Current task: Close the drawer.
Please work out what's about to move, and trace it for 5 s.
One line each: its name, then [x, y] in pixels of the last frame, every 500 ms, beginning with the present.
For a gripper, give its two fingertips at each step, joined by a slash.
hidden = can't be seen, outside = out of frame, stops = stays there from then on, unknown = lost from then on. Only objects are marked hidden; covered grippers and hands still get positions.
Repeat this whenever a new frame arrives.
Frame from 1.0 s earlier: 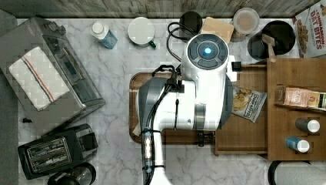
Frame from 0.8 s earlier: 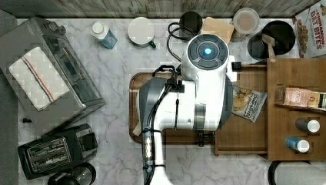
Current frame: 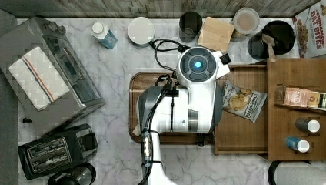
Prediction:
wooden drawer with black handle: [242, 109] [242, 109] [242, 109] [242, 109] [244, 109] [250, 109] [255, 109] [277, 109] [287, 109] [290, 109] [292, 109]
bag of potato chips: [242, 101] [242, 101] [242, 101] [242, 101] [244, 101] [249, 101] [254, 101] hidden hidden hidden hidden
gripper: [194, 84]/[189, 82] [188, 84]/[184, 84] [179, 97]/[175, 98] [181, 99]/[177, 99] [187, 102]/[183, 102] [196, 111]/[192, 111] [210, 107]/[206, 107] [234, 102]/[231, 103] [246, 102]/[242, 102] stops

